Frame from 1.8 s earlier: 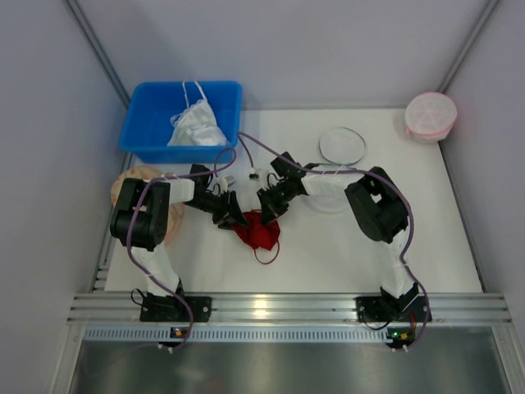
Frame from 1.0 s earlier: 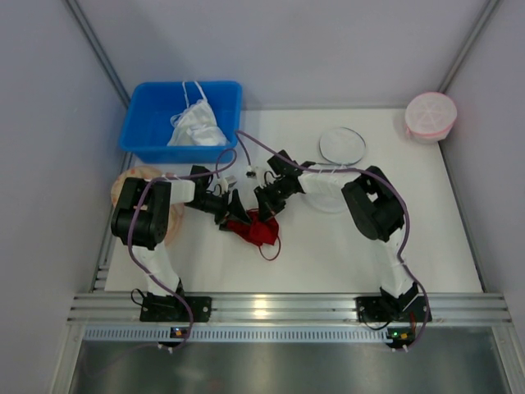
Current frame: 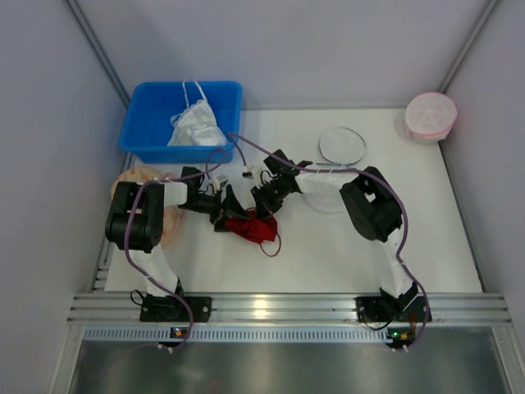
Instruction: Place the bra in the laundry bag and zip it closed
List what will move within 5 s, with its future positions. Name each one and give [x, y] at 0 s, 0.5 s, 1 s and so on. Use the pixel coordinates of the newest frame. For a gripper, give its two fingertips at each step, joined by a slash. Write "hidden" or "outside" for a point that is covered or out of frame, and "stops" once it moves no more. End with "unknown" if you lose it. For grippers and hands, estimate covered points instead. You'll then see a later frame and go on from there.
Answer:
red bra: [253, 227] [255, 227] [258, 216] [257, 184] [254, 150] [249, 141] [249, 146] [249, 151] [249, 167] [252, 187] [269, 195]
white mesh laundry bag with grey zipper: [335, 171] [335, 171] [335, 172] [336, 173] [336, 177] [338, 188] [343, 185] [341, 185] [319, 191] [286, 203] [286, 203]
robot's left gripper: [241, 229]/[250, 217] [244, 229]/[252, 218] [252, 224]/[253, 224] [252, 186]/[252, 186] [242, 147]/[242, 147] [241, 147]/[241, 147] [242, 152]/[242, 152] [242, 155]/[242, 155] [242, 177]/[242, 176] [244, 194]/[245, 194] [260, 199]/[260, 199]
robot's right gripper: [257, 221]/[257, 221] [256, 220]/[256, 220] [256, 215]/[258, 212] [306, 165]/[314, 153] [317, 191]/[317, 190] [354, 224]/[353, 220] [355, 179]/[360, 157] [363, 183]/[373, 169] [338, 179]/[339, 176] [303, 174]/[310, 156] [317, 198]/[324, 190]

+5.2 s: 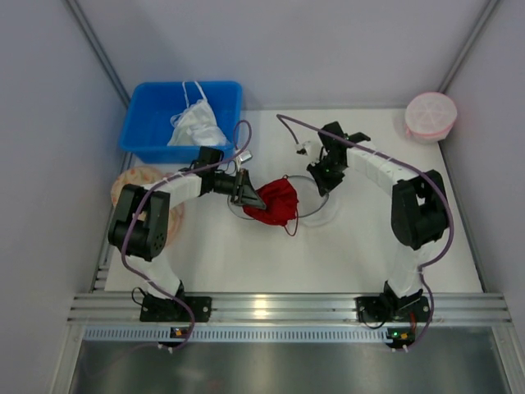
red bra: [274, 203] [285, 206] [289, 204] [287, 195] [290, 192] [292, 195] [300, 198] [305, 199] [307, 199] [310, 185] [303, 187]
white mesh laundry bag with grey zipper: [286, 202] [278, 206] [273, 208] [284, 193] [287, 189] [283, 191] [284, 195] [288, 195] [292, 195] [293, 179] [294, 179]
robot's left gripper: [266, 207]/[266, 207] [280, 215]/[281, 215] [283, 202]/[284, 202] [296, 189]/[296, 188] [289, 203]/[298, 198] [273, 192]/[290, 190] [223, 176]/[237, 173] [226, 190]/[238, 187] [240, 192]/[240, 192] [239, 159]/[239, 159] [255, 134]/[255, 134]
robot's right gripper: [322, 194]/[322, 194] [306, 186]/[306, 186] [305, 201]/[305, 201] [291, 206]/[291, 206] [299, 197]/[299, 197] [303, 202]/[303, 202] [318, 206]/[318, 206] [323, 207]/[323, 207] [324, 207]/[324, 207] [328, 191]/[328, 191] [325, 185]/[325, 185]

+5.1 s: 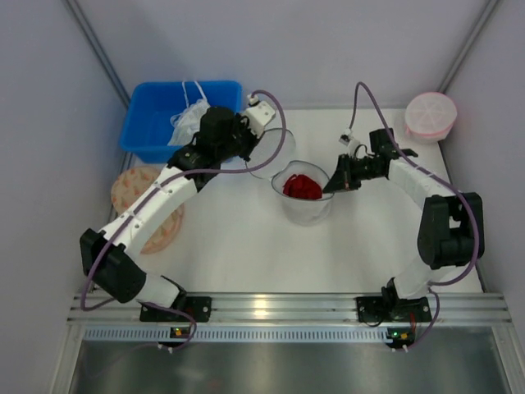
red bra: [302, 187] [304, 190] hidden hidden hidden [302, 198] [302, 198] [300, 195] [296, 190] [311, 182] [313, 184]
white mesh laundry bag with grey zipper: [294, 179] [303, 193] [302, 198] [302, 199] [302, 199] [301, 199] [301, 199] [298, 199] [295, 199] [309, 190] [307, 189]
robot's left gripper: [260, 137]/[260, 137] [302, 181]/[302, 181] [306, 227]/[303, 246] [327, 242]/[324, 255] [322, 232]/[319, 243] [270, 224]/[268, 233] [270, 216]/[270, 231] [247, 205]/[257, 210] [259, 214]/[267, 213] [280, 185]/[288, 184] [269, 150]/[282, 156]
robot's right gripper: [323, 191]/[323, 191] [320, 203]/[326, 205] [369, 191]/[376, 192] [372, 177]/[379, 178] [369, 186]/[375, 187] [369, 185]/[374, 186] [336, 202]/[340, 201] [315, 224]/[319, 223] [314, 222]/[318, 215] [333, 185]/[355, 168] [347, 181]/[365, 177]

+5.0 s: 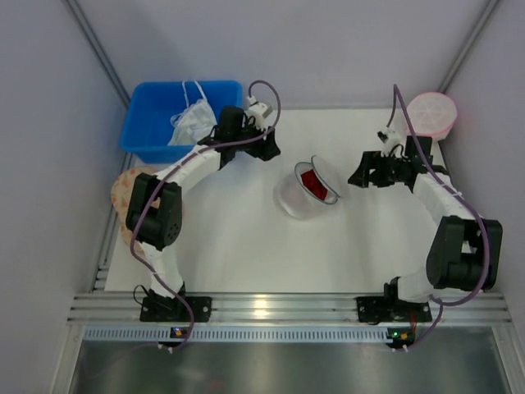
red bra: [313, 185] [313, 185] [313, 185] [313, 185] [309, 188] [301, 191] [293, 194] [290, 198] [288, 200] [283, 204] [282, 206]
white mesh laundry bag with grey zipper: [307, 189] [307, 189] [307, 189] [307, 190] [305, 187] [300, 185] [295, 187] [291, 187] [287, 189] [282, 192] [281, 192]
robot's left gripper: [268, 146]/[280, 152] [303, 144]/[317, 151] [303, 162]/[319, 163] [309, 160]/[323, 161] [317, 167]/[319, 167] [310, 165]/[310, 165] [301, 173]/[301, 173] [284, 171]/[284, 171] [281, 176]/[281, 176] [280, 180]/[280, 180] [270, 175]/[275, 172]
robot's right gripper: [349, 180]/[366, 179] [348, 183]/[360, 188] [343, 190]/[352, 198] [340, 190]/[347, 197] [335, 192]/[342, 198] [332, 187]/[341, 197] [317, 185]/[320, 195] [316, 190]/[317, 192] [313, 185]/[317, 196] [303, 195]/[308, 205] [301, 197]/[301, 197]

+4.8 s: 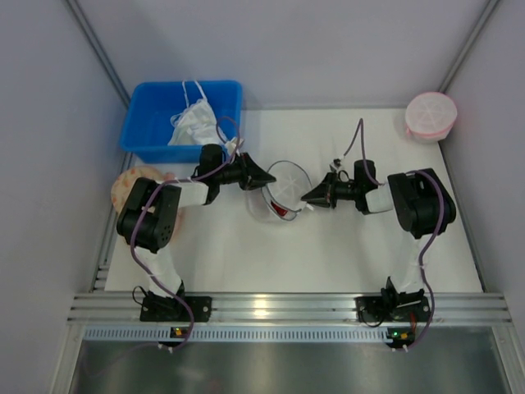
robot's left gripper: [275, 181]/[276, 179] [242, 131]/[260, 146] [280, 185]/[281, 202] [310, 211]/[301, 234] [311, 208]/[301, 231] [299, 211]/[289, 232] [282, 223]/[271, 244] [295, 220]/[288, 231] [306, 215]/[298, 226] [299, 213]/[293, 220] [293, 218]/[293, 218]

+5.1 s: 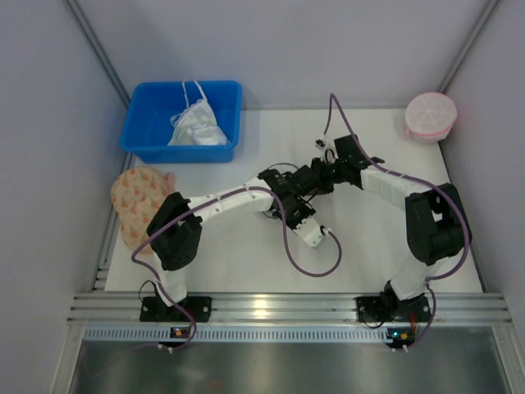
white mesh laundry bag with grey zipper: [279, 193] [276, 199] [274, 199] [272, 203] [273, 203] [272, 202] [276, 207] [281, 209] [281, 210] [285, 206] [289, 207]
robot's left gripper: [293, 218]/[293, 218] [285, 231]/[285, 231] [288, 229]/[288, 229] [302, 215]/[302, 215] [304, 213]/[304, 213] [292, 223]/[292, 223] [302, 222]/[302, 222] [310, 212]/[310, 212] [308, 215]/[308, 215] [298, 222]/[298, 222] [309, 211]/[309, 211]
robot's right gripper: [298, 193]/[299, 194] [298, 196]/[298, 196] [292, 182]/[299, 185] [304, 175]/[316, 180] [295, 197]/[295, 197] [293, 181]/[293, 181] [294, 170]/[304, 173] [304, 192]/[316, 196] [303, 195]/[303, 195] [301, 180]/[301, 180] [308, 175]/[316, 178]

